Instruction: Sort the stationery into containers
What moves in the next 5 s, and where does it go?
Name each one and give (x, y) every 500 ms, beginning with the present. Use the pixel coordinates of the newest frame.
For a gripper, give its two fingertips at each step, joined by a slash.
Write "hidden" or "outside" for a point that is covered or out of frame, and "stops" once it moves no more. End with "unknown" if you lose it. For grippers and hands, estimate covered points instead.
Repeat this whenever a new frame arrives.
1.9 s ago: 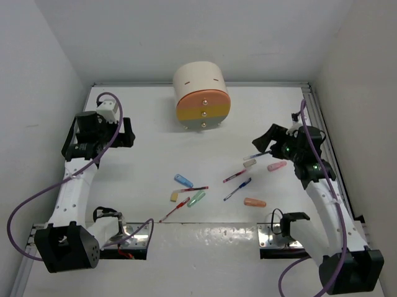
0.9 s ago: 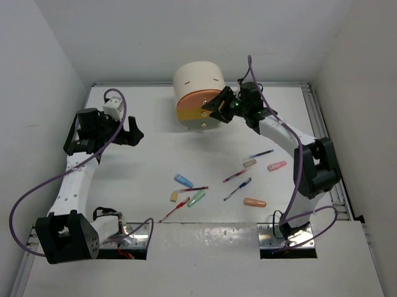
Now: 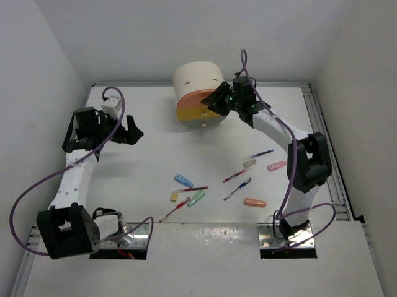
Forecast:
orange drawer: (203, 100) (203, 100) (203, 100) (203, 101) (204, 105) (205, 109) stops
robot's left gripper: (125, 128)/(142, 133) (125, 128)/(142, 133) (124, 129)/(141, 133) (124, 129)/(141, 133) (126, 126)/(143, 132) (128, 125)/(144, 134) (144, 142)/(151, 160) (168, 178)/(164, 195) (177, 185)/(170, 199) (175, 198)/(169, 209) (177, 197)/(168, 207)
robot's right gripper: (203, 101)/(209, 106) (202, 100)/(208, 105) (203, 100)/(206, 103) (202, 102)/(205, 105) (204, 116)/(207, 119) (200, 122)/(214, 132) (224, 147)/(237, 147) (254, 166)/(264, 164) (256, 167)/(264, 165) stops

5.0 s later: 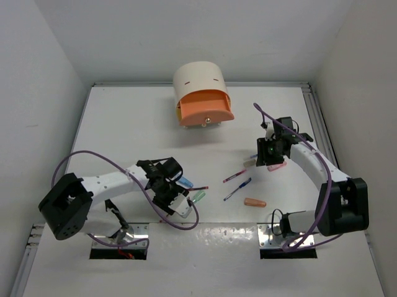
robot's left gripper: (177, 197)/(168, 207) (183, 192)/(175, 200) (180, 198)/(171, 204) (179, 195)/(170, 201) (178, 193)/(171, 198) (180, 197)/(169, 205) (178, 199)/(171, 204) (201, 171)/(196, 179) (207, 94)/(210, 102) (203, 87)/(212, 97) (178, 63)/(190, 76)
robot's right gripper: (257, 165)/(266, 164) (257, 165)/(266, 164) (257, 166)/(266, 166) (257, 166)/(265, 166) (257, 167)/(265, 167) (257, 167)/(266, 168) (257, 164)/(265, 164) (258, 163)/(266, 163) (255, 161)/(263, 160) (254, 160)/(261, 158) (246, 171)/(248, 170)

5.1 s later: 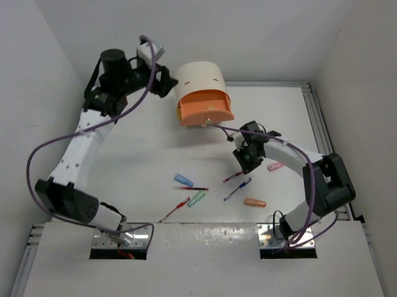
orange drawer: (205, 110) (206, 109) (206, 108) (206, 108) (206, 108) (206, 108) (206, 109) (206, 109) (206, 109) (203, 104) (201, 100)
off-white eraser: hidden (249, 163) (249, 163) (249, 163) hidden hidden (200, 106) (200, 106) (200, 106) (198, 101) hidden
robot's left gripper: (165, 68)/(179, 81) (154, 91)/(167, 102) (151, 94)/(164, 104) (150, 94)/(164, 104) (147, 93)/(160, 104) (146, 99)/(159, 108) (145, 106)/(158, 115) (137, 103)/(150, 111) (138, 104)/(151, 112) (139, 105)/(152, 113) (141, 110)/(153, 119)
robot's right gripper: (244, 173)/(248, 170) (240, 166)/(255, 160) (243, 165)/(259, 158) (244, 164)/(255, 160) (247, 162)/(256, 158) (220, 102)/(230, 100) (199, 98)/(216, 94) (213, 106)/(214, 106) (216, 128)/(216, 128) (210, 109)/(210, 109) (208, 102)/(209, 102)

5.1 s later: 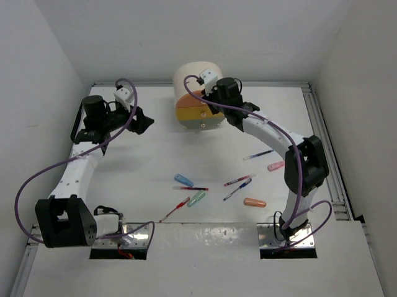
robot's left gripper: (141, 111)/(153, 120) (158, 118)/(165, 134) (187, 159)/(182, 166) (207, 128)/(204, 131) (206, 113)/(205, 118) (202, 118)/(201, 123) (203, 118)/(202, 122) (202, 113)/(202, 117) (203, 111)/(203, 115) (204, 111)/(203, 115) (206, 120)/(205, 123)
robot's right gripper: (207, 101)/(209, 100) (204, 96)/(214, 90) (209, 80)/(222, 76) (206, 83)/(216, 81) stops

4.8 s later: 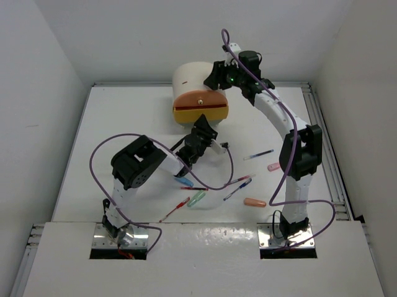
yellow drawer: (201, 114) (203, 119) (204, 122) stops
robot's left gripper: (205, 116)/(204, 119) (209, 128)/(208, 132) (210, 133)/(209, 139) (214, 136)/(212, 149) (226, 134)/(229, 153) (140, 106)/(159, 120) (178, 174)/(179, 188) (185, 195)/(186, 207) (180, 196)/(183, 206) (180, 198)/(182, 208) (181, 203)/(182, 205)
robot's right gripper: (205, 82)/(213, 80) (205, 82)/(213, 80) (204, 82)/(213, 80) (201, 84)/(214, 80) (209, 79)/(226, 73) (252, 125)/(268, 118) (261, 153)/(276, 148) (263, 153)/(278, 148) (265, 149)/(281, 146) (267, 147)/(282, 145) (268, 146)/(284, 145)

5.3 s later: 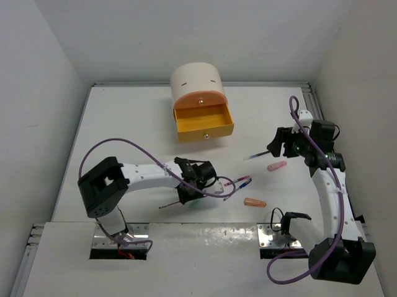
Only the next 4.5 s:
red pen: (179, 202) hidden hidden hidden (207, 121) (207, 121) (207, 121) (207, 121) hidden (207, 121)
dark red pen with clear cap: hidden (191, 188) (191, 188) (191, 188) (191, 188) (191, 188) (191, 188) (192, 189) (187, 156) (177, 117)
green highlighter: (197, 199) (197, 199) (197, 199) (197, 199) (197, 199) (197, 199) (197, 199) (198, 201) (198, 206) (198, 207)
robot's left gripper: (185, 199)/(185, 202) (218, 115)/(218, 118) (216, 112)/(216, 115) (215, 100)/(218, 115) (163, 67)/(175, 77) (140, 89)/(154, 97) (134, 96)/(148, 103) (130, 99)/(144, 106) (131, 101)/(143, 107) (146, 101)/(153, 107)
robot's right gripper: (268, 146)/(283, 144) (266, 146)/(280, 145) (265, 152)/(279, 149) (262, 163)/(275, 157) (237, 167)/(239, 163) (196, 186)/(199, 179) (191, 189)/(194, 181) (194, 189)/(195, 186) (184, 174)/(184, 173) (182, 107)/(183, 107)

